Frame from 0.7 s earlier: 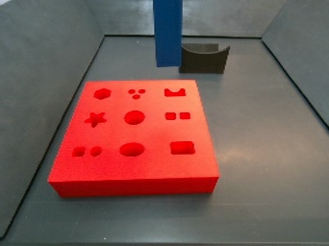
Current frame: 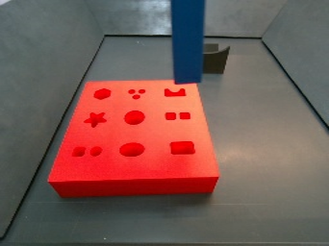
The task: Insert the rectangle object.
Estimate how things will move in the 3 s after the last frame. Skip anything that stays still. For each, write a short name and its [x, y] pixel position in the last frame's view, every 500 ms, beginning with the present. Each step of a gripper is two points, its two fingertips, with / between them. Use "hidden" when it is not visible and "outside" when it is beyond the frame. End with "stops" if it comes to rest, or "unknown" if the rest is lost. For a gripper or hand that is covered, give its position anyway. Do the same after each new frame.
blue rectangular peg: [188, 23] [205, 50] [199, 75] [192, 96] [187, 102] [182, 109] [182, 124]
robot gripper: outside outside outside [174, 75]/[213, 71] [170, 82]/[207, 78] [163, 89]/[200, 86] [166, 104]/[200, 102]

